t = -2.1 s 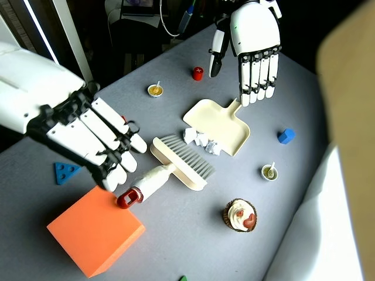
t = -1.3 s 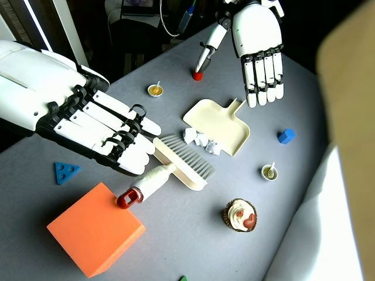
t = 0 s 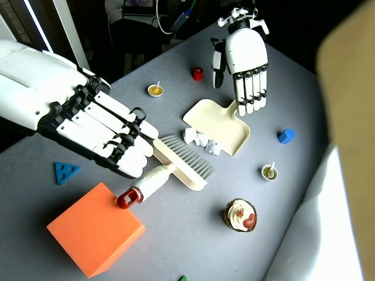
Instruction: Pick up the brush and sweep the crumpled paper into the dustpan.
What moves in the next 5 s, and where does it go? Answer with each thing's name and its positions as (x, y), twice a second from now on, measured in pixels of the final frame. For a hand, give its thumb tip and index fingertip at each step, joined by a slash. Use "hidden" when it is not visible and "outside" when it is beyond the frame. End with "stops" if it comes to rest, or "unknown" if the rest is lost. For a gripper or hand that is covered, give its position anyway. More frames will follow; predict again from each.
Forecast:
cream dustpan: (218, 126) (218, 126) (218, 126) (218, 126) (218, 126) (217, 125) (214, 121) (210, 115) (213, 116) (214, 117) (215, 121)
left robot hand: (108, 90)/(155, 135) (108, 90)/(156, 135) (109, 91)/(156, 136) (109, 92)/(156, 136) (110, 91)/(158, 135) (110, 92)/(158, 135) (110, 92)/(157, 136) (110, 93)/(158, 136) (113, 94)/(160, 138) (122, 106)/(168, 146) (116, 149)/(169, 165)
right robot hand: (217, 86)/(242, 114) (222, 91)/(245, 116) (222, 94)/(243, 115) (221, 96)/(242, 116) (219, 99)/(240, 118) (222, 100)/(237, 114) (225, 100)/(234, 110) (225, 98)/(233, 108) (230, 98)/(238, 108) (231, 98)/(239, 108) (233, 100)/(241, 110)

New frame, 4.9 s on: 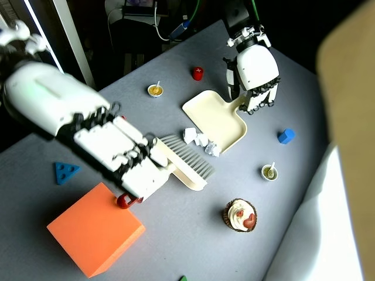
cream brush with red handle tip: (171, 168) (171, 168) (171, 168) (171, 168) (172, 169) (173, 170) (174, 172) (175, 180) (166, 176) (169, 159) (174, 152)
cream dustpan: (216, 120) (215, 123) (220, 124) (221, 127) (221, 127) (222, 127) (223, 128) stops
left robot hand: (120, 136)/(165, 163) (109, 177)/(174, 174) (112, 181)/(172, 184) (127, 186)/(187, 187) (138, 191)/(200, 195) (145, 198)/(193, 205) (146, 213)/(175, 207) (126, 210)/(177, 205) (121, 204)/(174, 199) (148, 195)/(184, 180) (160, 189)/(191, 174)
right robot hand: (233, 99)/(241, 109) (233, 102)/(242, 112) (238, 102)/(246, 111) (238, 104)/(247, 112) (238, 104)/(247, 113) (238, 105)/(248, 113) (239, 105)/(248, 113) stops

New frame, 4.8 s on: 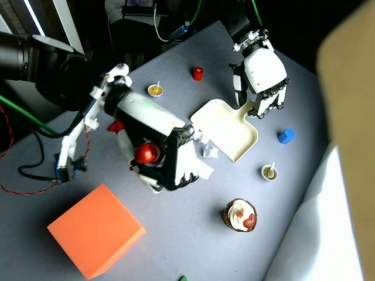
cream brush with red handle tip: (172, 154) (178, 150) (194, 133) (198, 134) (203, 134) (205, 132) (202, 133) (200, 132) (207, 124) (212, 121) (215, 118)
left robot hand: (156, 190)/(189, 176) (166, 187)/(195, 173) (189, 169)/(210, 154) (193, 168)/(214, 154) (196, 167)/(218, 153) (199, 165)/(220, 152) (197, 163)/(217, 149) (198, 160)/(216, 145) (205, 153)/(224, 139) (210, 150)/(228, 135) (213, 146)/(233, 131)

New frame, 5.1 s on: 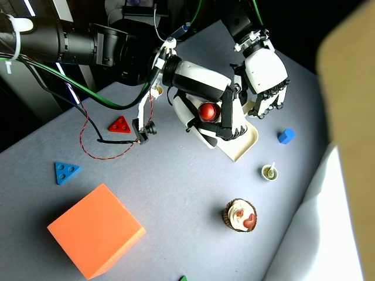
cream brush with red handle tip: (214, 118) (213, 121) (200, 145) (194, 141) (187, 137) (180, 158) (178, 161) (178, 164) stops
left robot hand: (213, 146)/(233, 131) (207, 156)/(233, 138) (189, 187)/(221, 172) (182, 184)/(214, 168) (175, 180)/(207, 164) (169, 204)/(203, 173) (158, 189)/(212, 175) (139, 186)/(209, 176) (122, 186)/(195, 173) (104, 186)/(179, 170) (87, 185)/(163, 166)
right robot hand: (242, 105)/(251, 114) (242, 105)/(250, 114) (241, 105)/(250, 114) (238, 107)/(255, 119) (236, 108)/(259, 125) (236, 108)/(259, 125) (235, 109)/(258, 125) (235, 108)/(258, 125) (234, 108)/(258, 124) stops

